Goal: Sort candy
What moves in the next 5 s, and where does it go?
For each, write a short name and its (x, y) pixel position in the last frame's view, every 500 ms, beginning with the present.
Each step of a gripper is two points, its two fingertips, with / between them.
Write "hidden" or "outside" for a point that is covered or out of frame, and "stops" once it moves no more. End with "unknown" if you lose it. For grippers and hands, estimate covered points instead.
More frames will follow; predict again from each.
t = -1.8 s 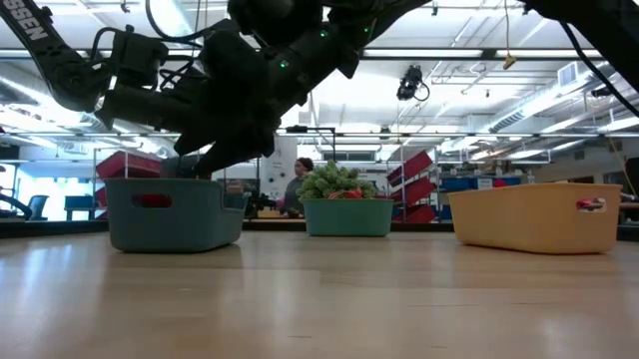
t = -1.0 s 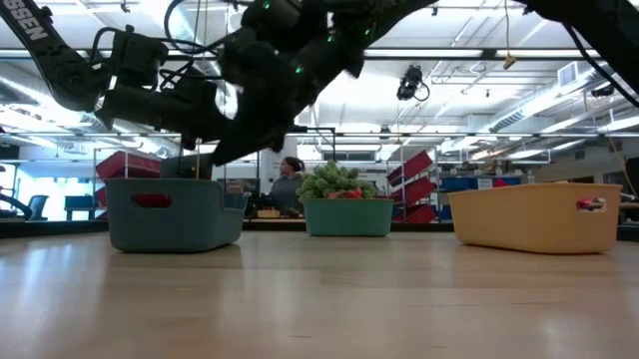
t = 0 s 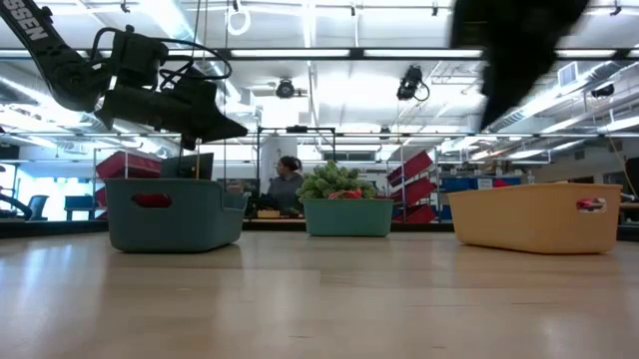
red candy bag: hidden hidden hidden hidden (352, 47) (277, 62) (206, 125) (200, 187) (197, 194) (186, 202) (180, 203)
robot's right gripper: (477, 130)/(477, 130) outside outside outside (441, 70)/(441, 71) (271, 35)/(271, 36) (202, 121)/(202, 121) (206, 183)/(208, 184) (199, 151)/(204, 154) (201, 173)/(201, 173) (201, 173)/(201, 173)

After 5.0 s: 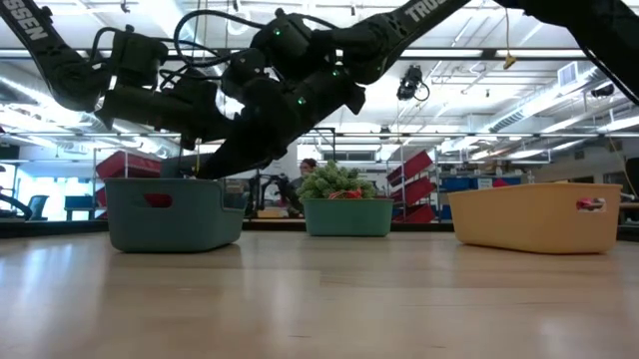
robot's right gripper: (201, 173)/(201, 173) (318, 88)/(315, 96) (502, 94)/(493, 111) outside outside outside outside outside outside outside outside

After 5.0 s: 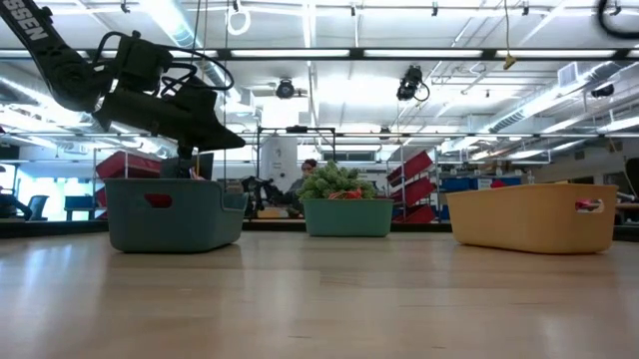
red candy bag: hidden hidden hidden hidden hidden hidden hidden hidden hidden (544, 159) (366, 128)
robot's right gripper: outside outside outside outside outside outside outside outside outside outside (349, 115)/(347, 115)

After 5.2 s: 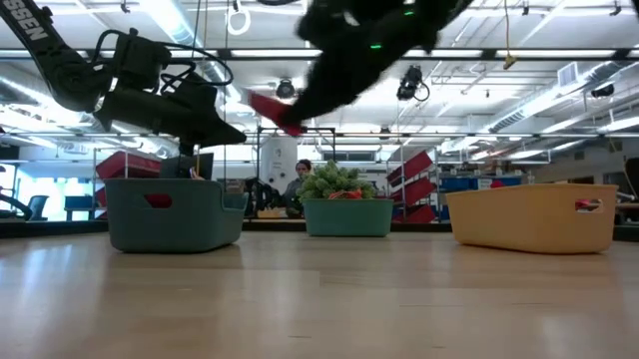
red candy bag: (277, 113) (182, 151) (168, 182) (177, 192) stops
red candy bag: hidden hidden hidden hidden hidden hidden hidden hidden hidden (58, 184) (154, 156)
robot's left gripper: (246, 139)/(246, 139) (246, 140)/(246, 139) (245, 144)/(245, 144) (257, 126)/(257, 126) (255, 139)/(254, 139) (146, 134)/(146, 134) outside outside outside (36, 184)/(34, 183) (196, 139)/(196, 137)
robot's right gripper: (286, 121)/(285, 121) (191, 156)/(192, 157) (189, 163)/(203, 175) (268, 106)/(268, 108) (336, 130)/(336, 130) (355, 125)/(355, 125) (352, 121)/(352, 121) stops

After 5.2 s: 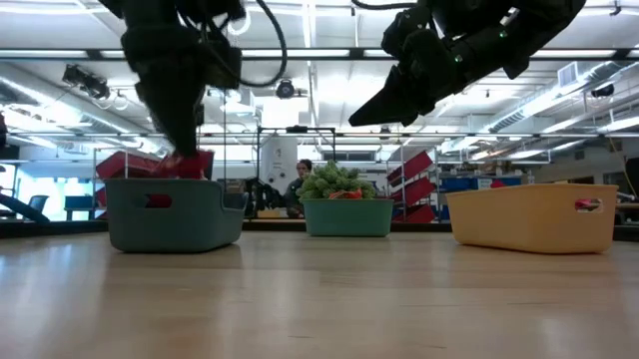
red candy bag: (177, 195) (178, 198) (178, 198) (187, 200) (198, 201) (195, 200) (186, 200) stops
red candy bag: (182, 169) (186, 183) (184, 183) (189, 190) (198, 190) (193, 186) (180, 183) stops
grey-teal plastic basket: (176, 214) (180, 214) (181, 214) (190, 214) (198, 214) (195, 214) (187, 214) stops
robot's left gripper: (193, 162)/(193, 159) (191, 183)/(186, 175) (181, 134)/(171, 122) (191, 198)/(191, 197) (240, 130)/(240, 130) (232, 189)/(232, 189) (199, 126)/(199, 126) (32, 75)/(32, 75) outside outside outside

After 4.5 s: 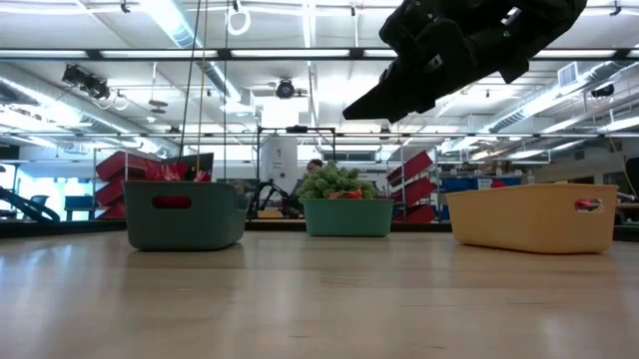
red candy bag: (184, 199) (184, 199) (184, 199) (184, 199) (184, 199) (184, 199) (158, 201) (140, 201) (125, 201) (114, 201) (115, 201)
red candy bag: (177, 182) (177, 182) (177, 182) (177, 182) (177, 182) (177, 182) (153, 186) (132, 187) (114, 186) (100, 185) (101, 186)
red candy bag: hidden hidden hidden hidden (112, 121) (198, 153) (196, 188) (178, 192) (163, 189) (151, 186) (152, 187)
grey-teal plastic basket: (186, 214) (186, 214) (186, 214) (186, 214) (186, 214) (186, 214) (164, 214) (151, 215) (141, 215) (133, 215) (133, 215)
robot's left gripper: outside outside outside outside (27, 104)/(27, 104) (223, 145)/(223, 145) (183, 197)/(183, 197) (161, 173)/(151, 174) (139, 163)/(126, 165) (120, 150)/(107, 152) (157, 151)/(156, 151)
robot's right gripper: (346, 114)/(346, 114) (347, 116)/(347, 116) (347, 115)/(347, 115) (347, 115)/(347, 115) (347, 107)/(347, 107) (364, 100)/(364, 100) (367, 104)/(367, 104) (368, 105)/(368, 105) (370, 108)/(370, 108) (370, 109)/(370, 109) (373, 115)/(373, 115)

